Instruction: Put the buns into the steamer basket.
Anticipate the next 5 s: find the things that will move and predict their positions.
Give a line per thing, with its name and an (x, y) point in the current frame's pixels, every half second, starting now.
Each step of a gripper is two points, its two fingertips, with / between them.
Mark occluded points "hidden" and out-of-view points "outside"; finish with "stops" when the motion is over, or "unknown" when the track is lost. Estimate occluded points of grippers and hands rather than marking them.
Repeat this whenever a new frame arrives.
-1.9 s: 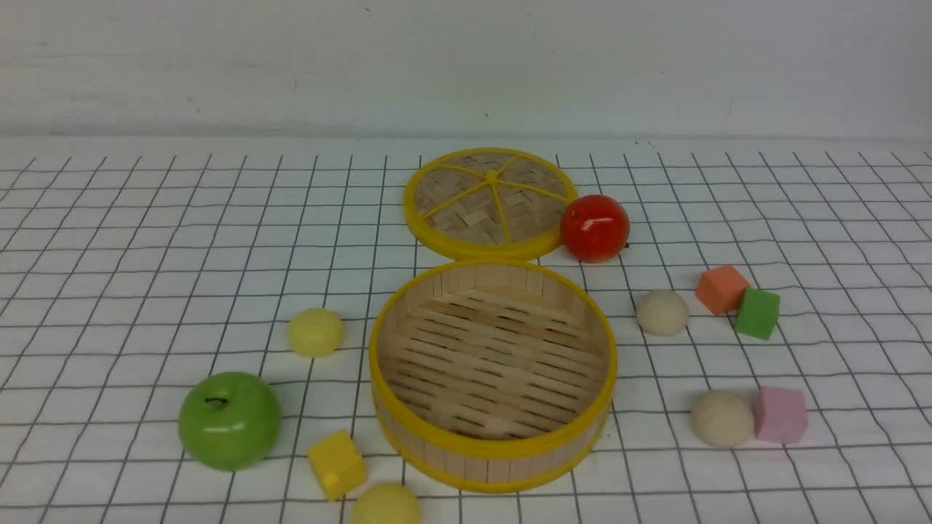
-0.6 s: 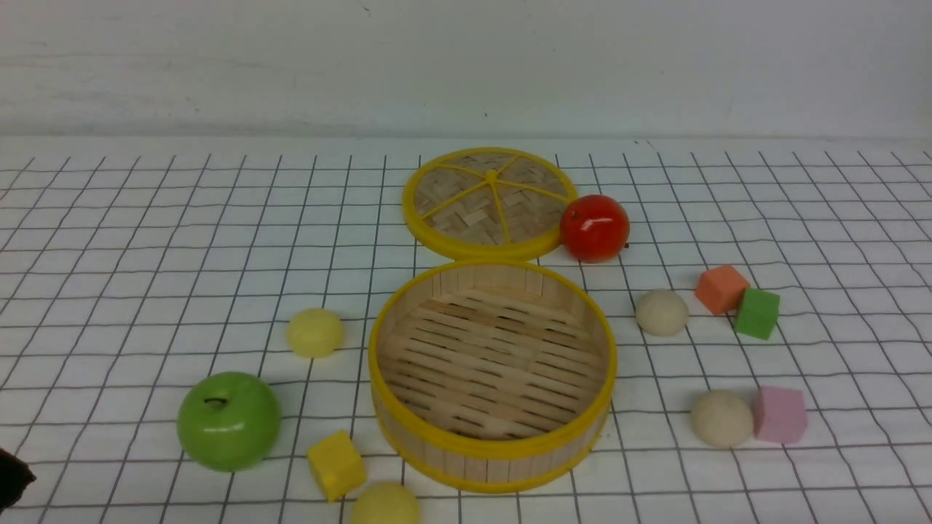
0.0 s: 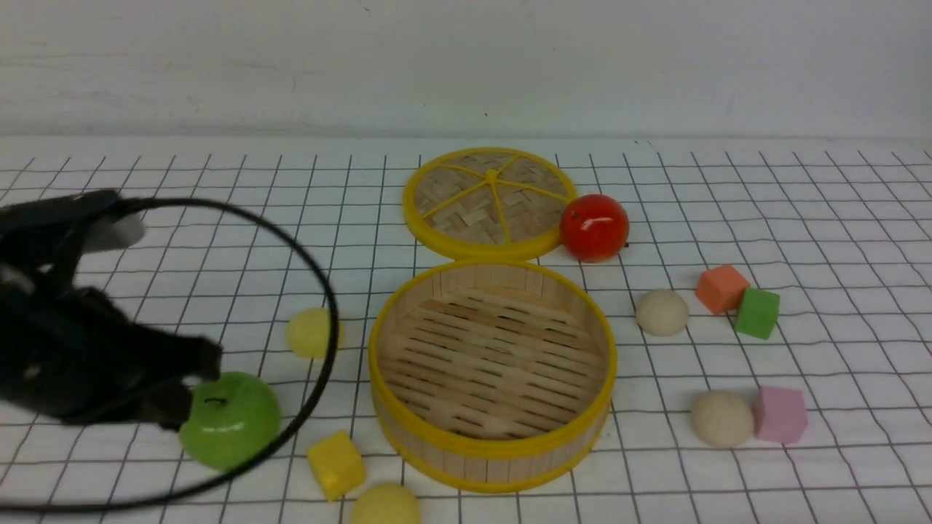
small yellow bun: (315, 332) (315, 332) (315, 332) (315, 332) (315, 332) (336, 300) (374, 309) (411, 326) stops
robot's left gripper: (195, 387)/(195, 387) (333, 306)/(333, 306) (303, 293)/(339, 295) (317, 295)/(352, 298) (323, 307)/(347, 309) (341, 282)/(341, 282) (428, 274)/(428, 274) (425, 289)/(457, 295) (405, 243)/(431, 247) (411, 472)/(415, 473) (398, 472)/(434, 490)

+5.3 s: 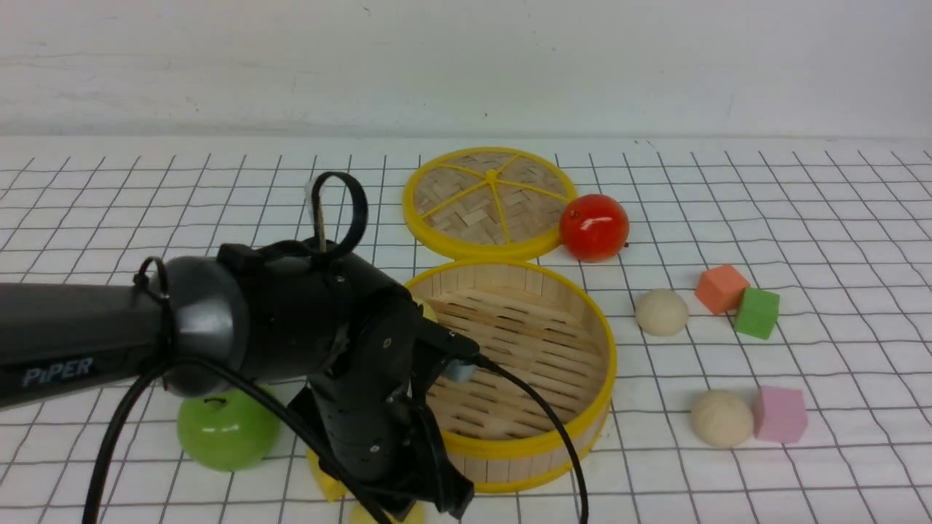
large yellow bun: (386, 512) (415, 456) (467, 412) (490, 405) (490, 401) stops
robot's left gripper: (403, 485)/(432, 499) (412, 498)/(412, 498) (516, 353)/(517, 354) (487, 343)/(546, 365) (432, 288)/(432, 288) (270, 461)/(270, 461) (243, 449)/(243, 449) stops
robot's right gripper: outside outside outside outside outside outside outside (857, 439)/(863, 439) (730, 398)/(764, 398) (712, 390)/(749, 392) (708, 405)/(735, 406)

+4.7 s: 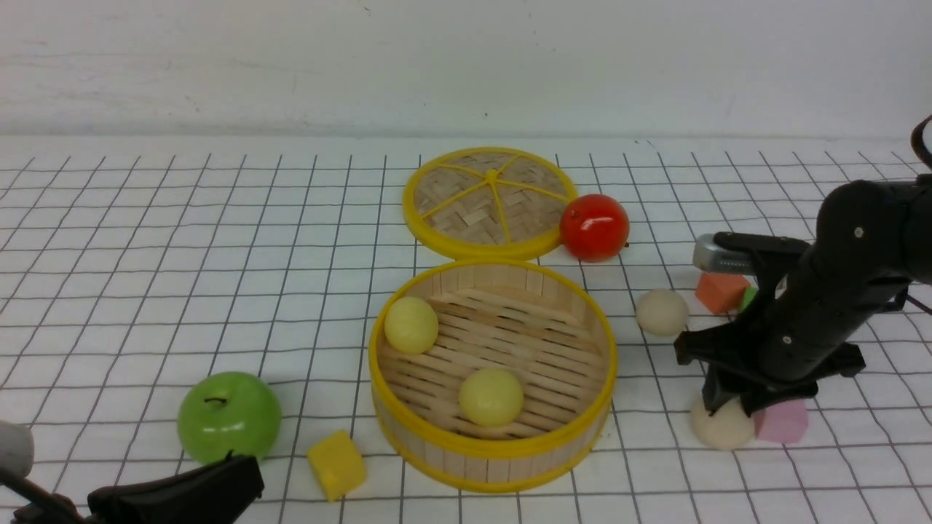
white bun: (722, 418) (722, 418) (564, 293) (509, 309) (488, 316) stops
white bun: (661, 313) (661, 313) (661, 313) (661, 313) (661, 313) (661, 313) (661, 313) (651, 286) (580, 340) (549, 369) (552, 368)
robot's right gripper: (706, 401)/(742, 403) (722, 403)/(727, 403) (562, 269)/(566, 269) (478, 308)/(505, 303) (598, 260)/(644, 242) (658, 285)/(695, 285) (655, 300)/(682, 299) (671, 271)/(674, 271) (541, 339)/(548, 338) (528, 314)/(581, 311) (685, 292)/(699, 290)

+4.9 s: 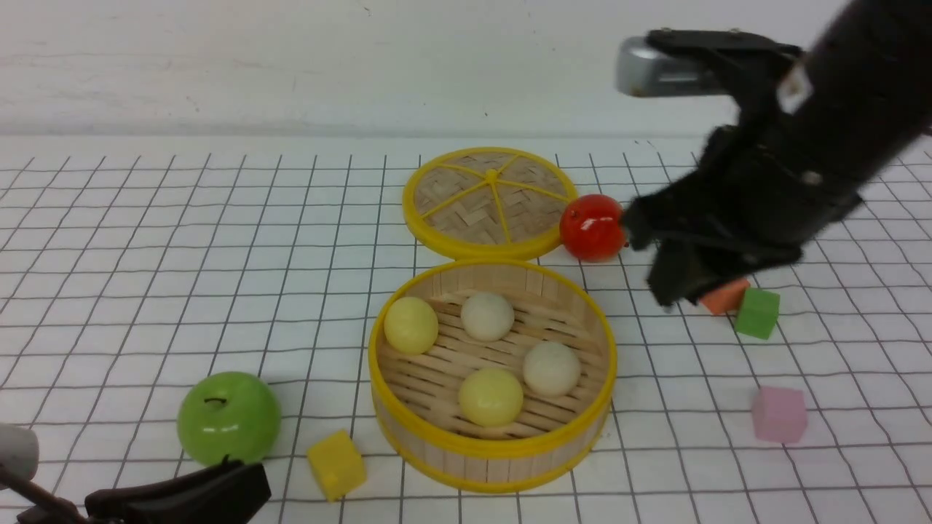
robot's left gripper: (238, 455)/(253, 456) (238, 454)/(254, 456) (238, 457)/(255, 459) (238, 460)/(257, 461) (239, 463)/(259, 465) (238, 463)/(260, 466) (113, 412)/(138, 416) outside outside outside outside
robot's right gripper: (649, 281)/(674, 277) (749, 264)/(749, 264) outside outside outside outside stops

